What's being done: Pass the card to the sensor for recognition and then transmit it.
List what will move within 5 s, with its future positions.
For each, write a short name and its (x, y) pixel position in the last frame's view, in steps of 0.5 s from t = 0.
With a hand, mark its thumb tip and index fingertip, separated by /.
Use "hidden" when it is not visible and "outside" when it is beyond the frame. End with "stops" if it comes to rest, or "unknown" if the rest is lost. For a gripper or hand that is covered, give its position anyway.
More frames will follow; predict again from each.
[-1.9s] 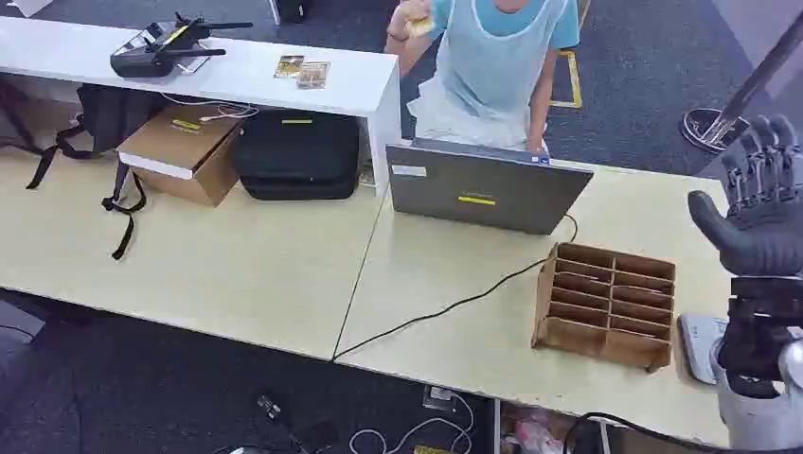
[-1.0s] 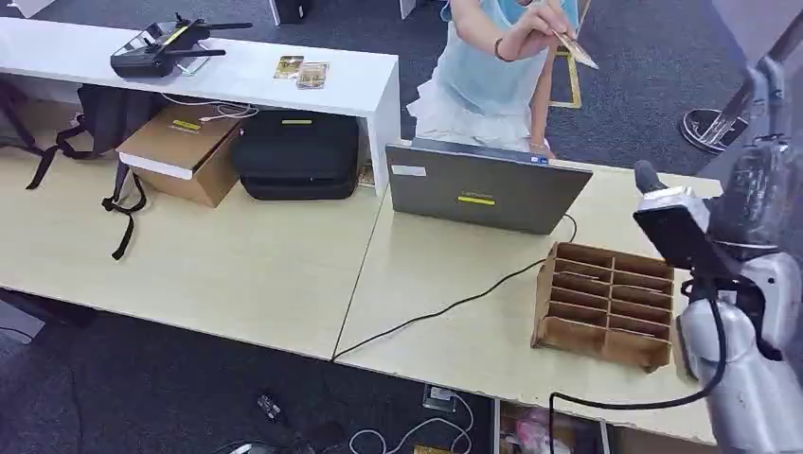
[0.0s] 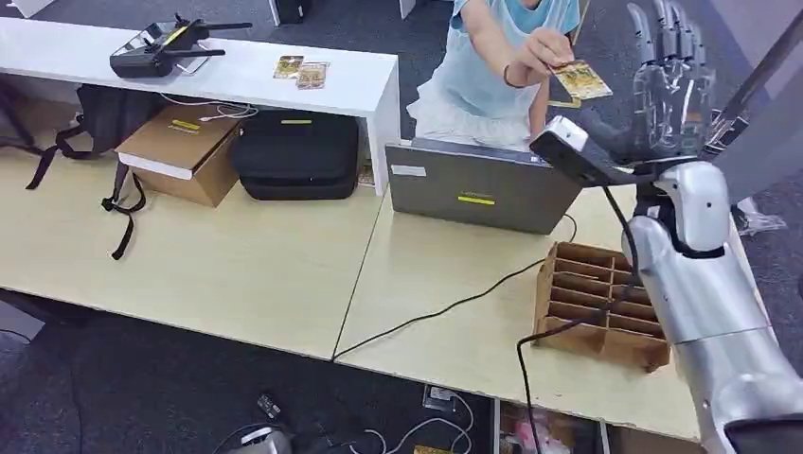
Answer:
gold patterned card: (581, 80) (578, 75) (585, 65) (636, 61) (697, 89) (779, 171) (788, 261) (753, 310) (730, 334) (722, 336) (732, 349)
robot hand: (577, 115)/(631, 6) (578, 102)/(595, 13) (600, 70)/(600, 51) (648, 67)/(654, 46) (718, 90)/(721, 69) outside outside (770, 310)/(780, 295) (747, 334)/(757, 320) (736, 335)/(746, 322) (744, 348)/(755, 334)
human hand on the left: (552, 72)/(566, 64) (552, 70)/(566, 60) (560, 78)/(568, 65) (523, 69)/(529, 56) (482, 129)/(491, 126) (471, 144)/(482, 144) stops

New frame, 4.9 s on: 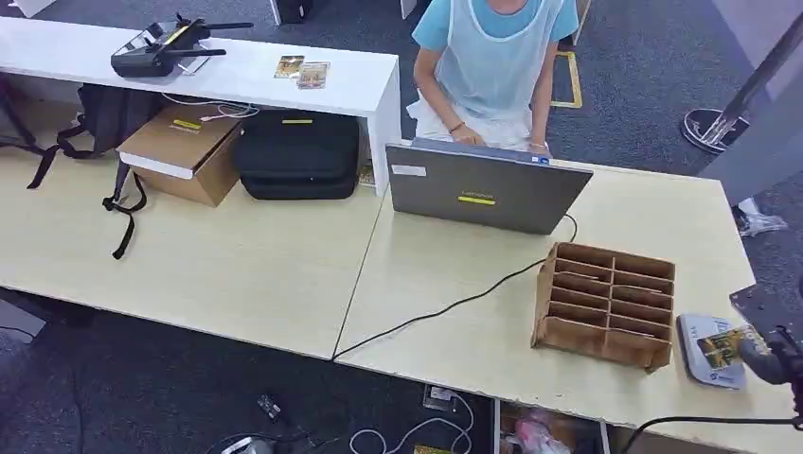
gold patterned card: (730, 347) (737, 354) (737, 367) (746, 306) (747, 201) (688, 117) (632, 73) (588, 63) (503, 63) (385, 65) (361, 65)
robot hand: (744, 346)/(754, 332) (745, 355)/(757, 340) (748, 367)/(760, 354) (761, 308)/(771, 293) (765, 205)/(771, 188) (701, 121)/(707, 103) (640, 80)/(650, 59) (607, 84)/(611, 42) (601, 92)/(617, 24) (602, 95)/(649, 6) (603, 97)/(660, 5)
human hand on the left: (472, 144)/(483, 144) (472, 144)/(483, 144) (471, 144)/(482, 144) (472, 144)/(484, 143) (485, 136)/(497, 133) (539, 103)/(551, 95) (567, 82)/(576, 72) (559, 67)/(566, 66) (502, 55)/(502, 55) (420, 47)/(408, 36) (425, 76)/(418, 67)

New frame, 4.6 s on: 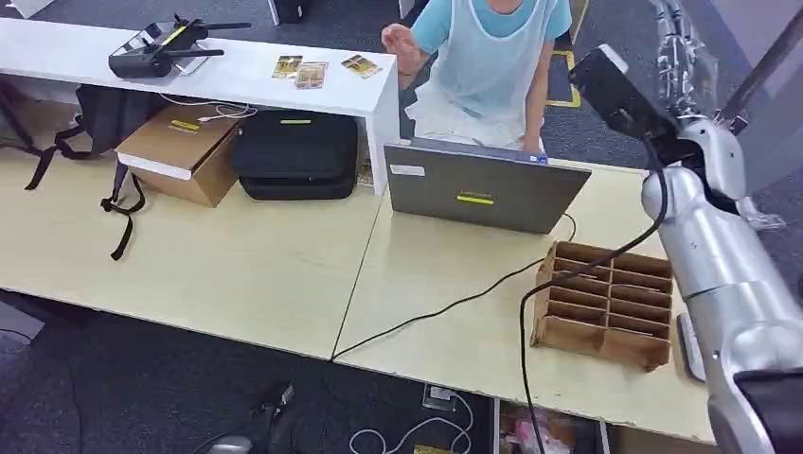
robot hand: (602, 95)/(655, 2) (604, 97)/(661, 6) (605, 99)/(667, 9) (607, 103)/(671, 15) (611, 110)/(670, 24) (632, 147)/(684, 63) (664, 203)/(707, 122) (696, 260)/(731, 181) (685, 284)/(712, 209) (646, 286)/(664, 216) (637, 297)/(658, 234)
human hand on the left: (404, 45)/(389, 33) (431, 84)/(425, 76) (457, 122)/(461, 119) (473, 145)/(483, 145) stops
human hand on the right: (522, 153)/(528, 163) (531, 157)/(537, 167) (540, 161)/(547, 171) (543, 161)/(550, 170) (537, 154)/(543, 163) (532, 151)/(538, 160) (527, 150)/(533, 159) (523, 150)/(529, 158) stops

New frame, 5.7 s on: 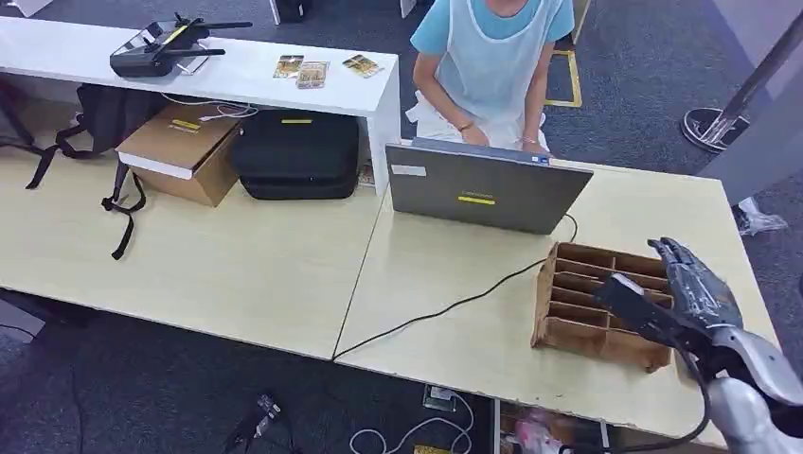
robot hand: (627, 299)/(649, 242) (629, 303)/(649, 251) (621, 295)/(642, 247) (614, 287)/(636, 243) (613, 283)/(634, 240) (619, 283)/(641, 241) (638, 294)/(662, 250) (640, 299)/(666, 254) (641, 300)/(665, 259) (643, 299)/(664, 263) (651, 299)/(666, 279)

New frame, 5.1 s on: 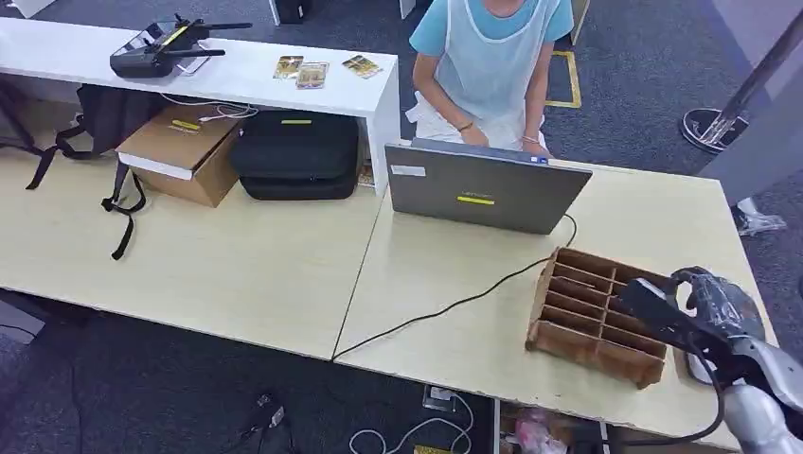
wooden slotted card organizer: (601, 316) (601, 334) stops
robot hand: (652, 299)/(666, 283) (649, 311)/(662, 295) (660, 301)/(680, 262) (710, 283)/(723, 234) (686, 320)/(710, 265) (661, 358)/(696, 296) (632, 374)/(663, 301) (602, 386)/(625, 300) (598, 382)/(626, 312) (606, 387)/(624, 324) (602, 396)/(620, 332)

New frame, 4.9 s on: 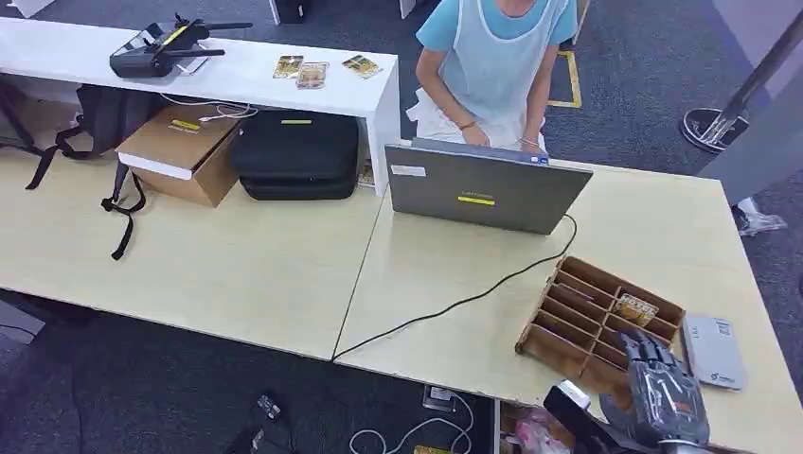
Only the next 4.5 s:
wooden slotted card organizer: (601, 334) (601, 334) (599, 343) (598, 349) stops
gold hotel card: (635, 311) (635, 311) (636, 324) (636, 332) stops
gold patterned card: hidden hidden hidden hidden (617, 320) (594, 233) (564, 125) (509, 59) (438, 22) (356, 68)
robot hand: (604, 398)/(621, 334) (596, 390)/(615, 324) (599, 378)/(608, 346) (604, 354)/(609, 334) (612, 320)/(617, 300) (591, 233)/(595, 209) (563, 132)/(565, 103) (541, 98)/(548, 58) (523, 109)/(540, 55) (514, 115)/(543, 24)
human hand on the left: (477, 147)/(488, 145) (477, 147)/(488, 145) (477, 147)/(488, 145) (477, 147)/(488, 145) (477, 147)/(488, 145) (488, 123)/(498, 117) (502, 94)/(511, 82) (479, 62)/(486, 48) (431, 27)/(437, 16) (358, 58)/(346, 59)

